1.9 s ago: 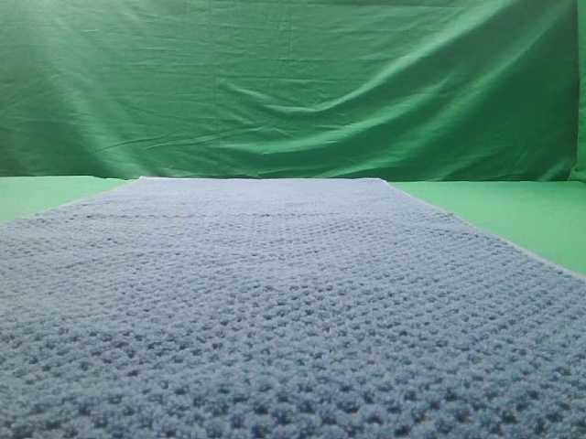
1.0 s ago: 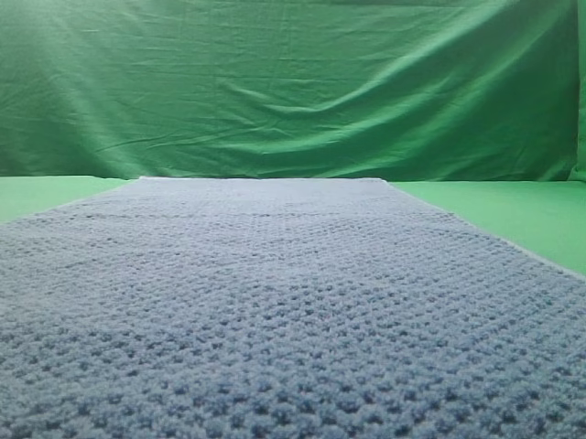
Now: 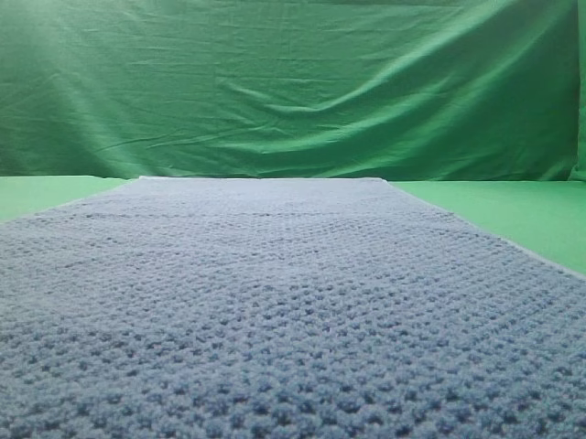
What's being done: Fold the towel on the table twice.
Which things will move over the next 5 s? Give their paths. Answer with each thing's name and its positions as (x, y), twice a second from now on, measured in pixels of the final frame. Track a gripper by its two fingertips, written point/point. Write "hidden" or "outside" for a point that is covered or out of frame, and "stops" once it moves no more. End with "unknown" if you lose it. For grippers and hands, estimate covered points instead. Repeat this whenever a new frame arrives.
blue knitted towel: (286, 307) (286, 307) (286, 307) (286, 307) (286, 307) (286, 307) (286, 307) (286, 307) (286, 307) (286, 307) (277, 205)
left gripper: outside outside outside outside outside (7, 182)/(22, 181) (3, 192)/(52, 188) (0, 217)/(75, 213) (13, 217)/(69, 217) (46, 214)/(65, 217) outside
right gripper: outside outside outside outside (552, 46)/(570, 48) (473, 145)/(495, 146) (402, 188)/(468, 189) (377, 206)/(470, 210) (387, 215)/(460, 215) (404, 214)/(427, 213) outside

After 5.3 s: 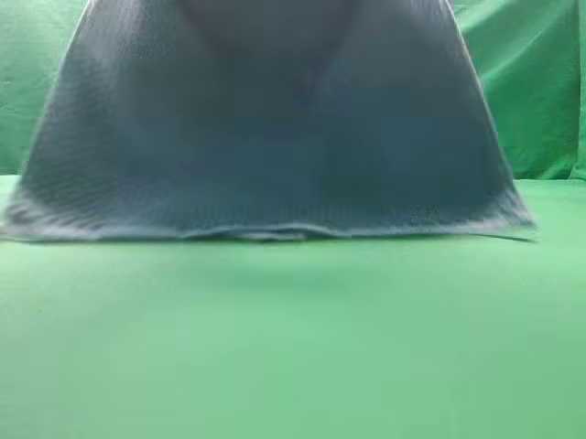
blue knitted towel: (270, 123) (287, 92) (288, 94) (284, 98) (286, 103) (290, 109) (291, 121) (292, 147) (293, 180) (297, 201) (295, 214)
left gripper: outside outside outside outside outside outside outside outside (65, 101)/(80, 99) (95, 141)/(107, 140) outside
right gripper: outside outside outside outside outside outside outside outside (530, 76)/(543, 77) (484, 132)/(496, 132) outside

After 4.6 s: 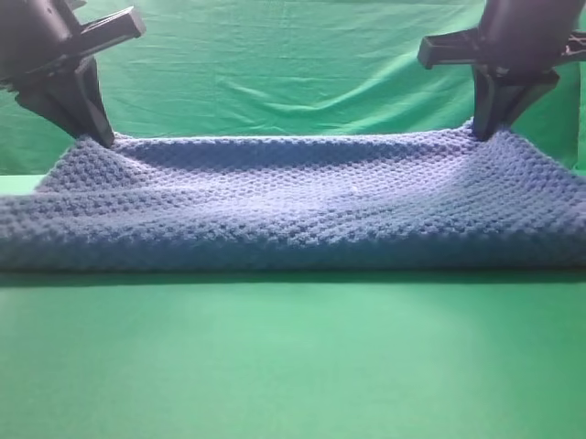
blue knitted towel: (298, 203) (295, 215) (293, 225) stops

